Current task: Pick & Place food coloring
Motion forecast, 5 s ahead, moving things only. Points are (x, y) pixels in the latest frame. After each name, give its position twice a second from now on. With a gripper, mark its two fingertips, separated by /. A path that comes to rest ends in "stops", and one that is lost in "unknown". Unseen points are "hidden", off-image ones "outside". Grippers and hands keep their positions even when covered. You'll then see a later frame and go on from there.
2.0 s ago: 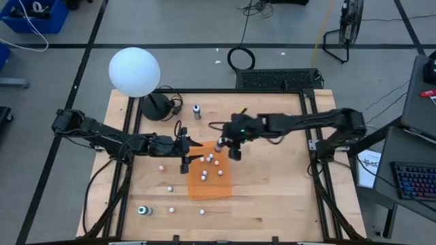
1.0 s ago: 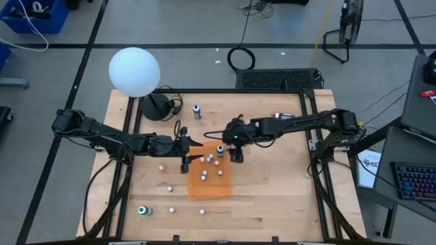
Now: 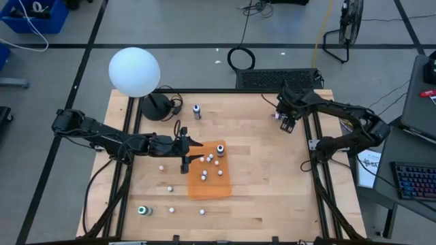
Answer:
purple food coloring bottle: (283, 116) (283, 116) (272, 118) (259, 134) (250, 157) (248, 163) (248, 163) (248, 163) (248, 162) hidden hidden
robot's left gripper: (205, 145)/(205, 155) (205, 145)/(205, 155) (205, 145)/(206, 154) (207, 139)/(208, 148) (224, 146)/(225, 156) (241, 150)/(242, 167) (246, 155)/(245, 172) (247, 153)/(247, 169) (247, 156)/(247, 162) (236, 157)/(236, 163) (199, 147)/(201, 152)
robot's right gripper: (287, 121)/(291, 114) (286, 122)/(290, 116) (280, 127)/(281, 124) (253, 143)/(254, 139) (246, 164)/(245, 159) (245, 166)/(245, 161) stops

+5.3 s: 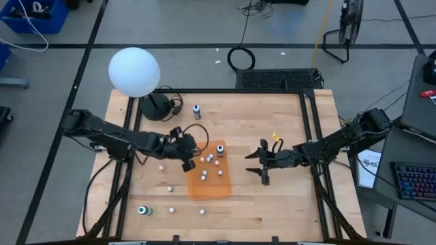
robot's left gripper: (196, 144)/(198, 149) (194, 147)/(196, 151) (197, 142)/(201, 152) (194, 104)/(201, 112) stops

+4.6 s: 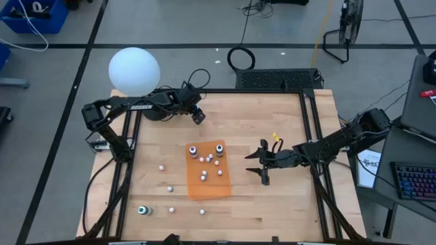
blue food coloring bottle: hidden hidden hidden (204, 138) (204, 146) stops
robot's left gripper: (195, 104)/(201, 111) (195, 105)/(200, 110) (198, 110)/(201, 113) (205, 132)/(207, 137) (206, 140)/(207, 145) (203, 142)/(205, 147) (203, 142)/(205, 148) (198, 140)/(202, 152) (164, 181)/(168, 195) (143, 209)/(154, 219) (144, 204)/(155, 213)

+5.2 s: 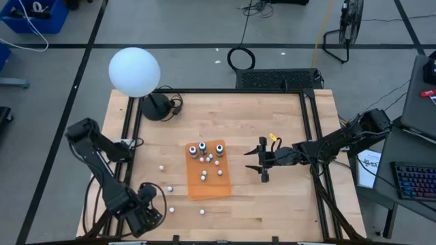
robot's left gripper: (141, 206)/(152, 215) (138, 208)/(150, 217) (142, 208)/(149, 215) (141, 206)/(149, 213) (140, 207)/(147, 213) (146, 205)/(149, 210) (155, 197)/(158, 202) (182, 165)/(184, 171) (191, 157)/(192, 163) stops

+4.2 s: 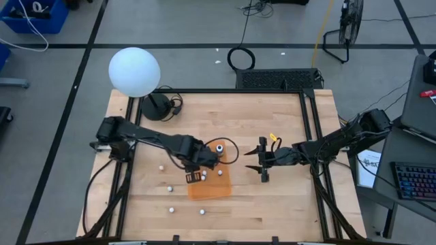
robot's left gripper: (192, 159)/(192, 164) (192, 159)/(193, 164) (190, 153)/(192, 165) (172, 156)/(177, 167) (160, 161)/(166, 170) (160, 165)/(165, 171) (158, 164)/(163, 171) (158, 164)/(164, 170) (160, 166)/(162, 168) (173, 167)/(174, 169) (190, 171)/(191, 172)

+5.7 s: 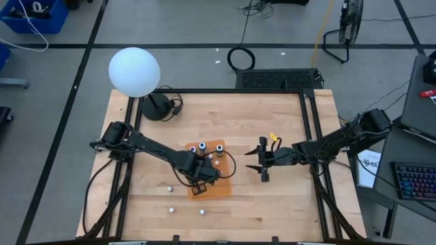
robot's left gripper: (194, 173)/(195, 175) (195, 175)/(196, 177) (194, 173)/(197, 179) (172, 182)/(175, 187) (166, 181)/(172, 188) (165, 184)/(172, 192) (166, 184)/(172, 191) (169, 186)/(170, 188) (191, 183)/(192, 185) (205, 172)/(206, 174) (209, 172)/(210, 175)

